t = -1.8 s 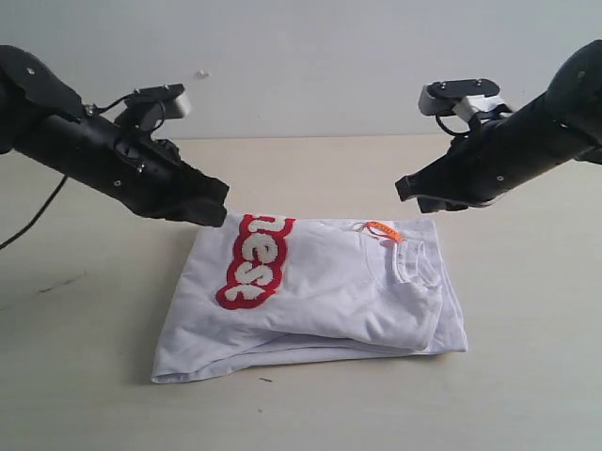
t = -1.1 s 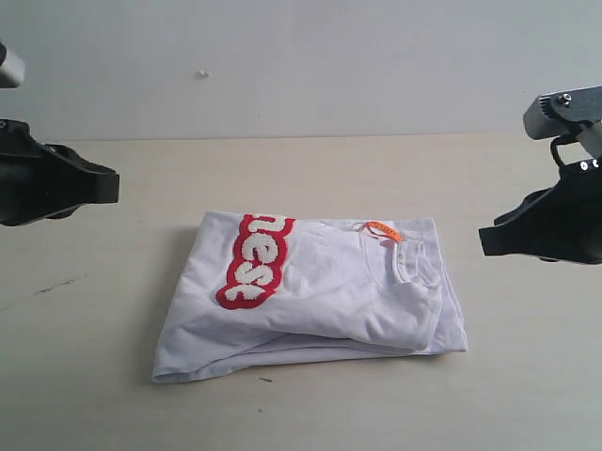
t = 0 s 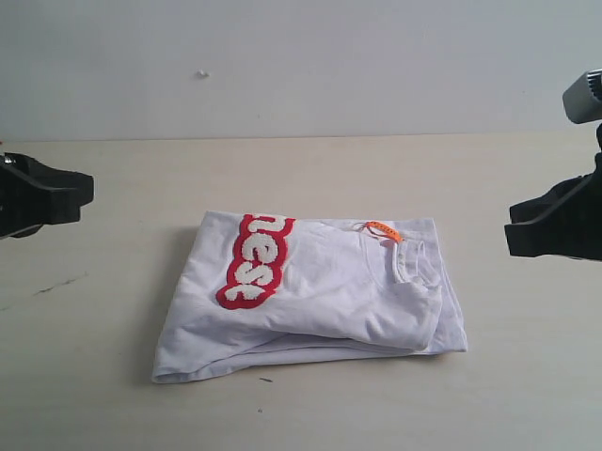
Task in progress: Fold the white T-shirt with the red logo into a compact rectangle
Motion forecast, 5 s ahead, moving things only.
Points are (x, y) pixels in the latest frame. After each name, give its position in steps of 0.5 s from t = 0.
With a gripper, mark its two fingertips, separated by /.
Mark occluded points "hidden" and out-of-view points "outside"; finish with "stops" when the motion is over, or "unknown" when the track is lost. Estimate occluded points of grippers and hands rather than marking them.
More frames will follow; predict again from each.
robot's left gripper: (79, 184)/(91, 185) outside outside outside outside outside outside outside stops

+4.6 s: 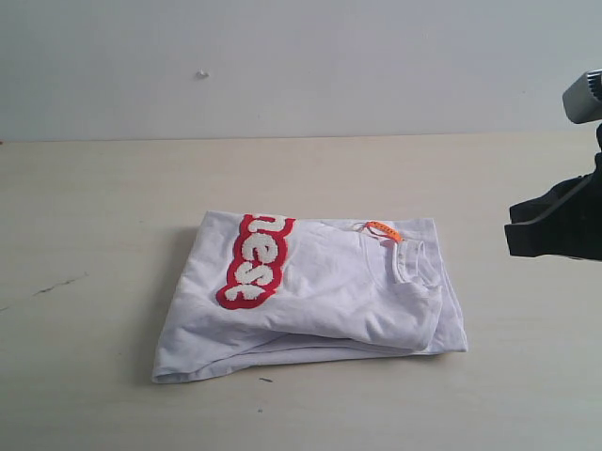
robot's right gripper: (513, 220)/(518, 219) (514, 219)/(519, 218) outside outside outside outside outside outside outside outside outside

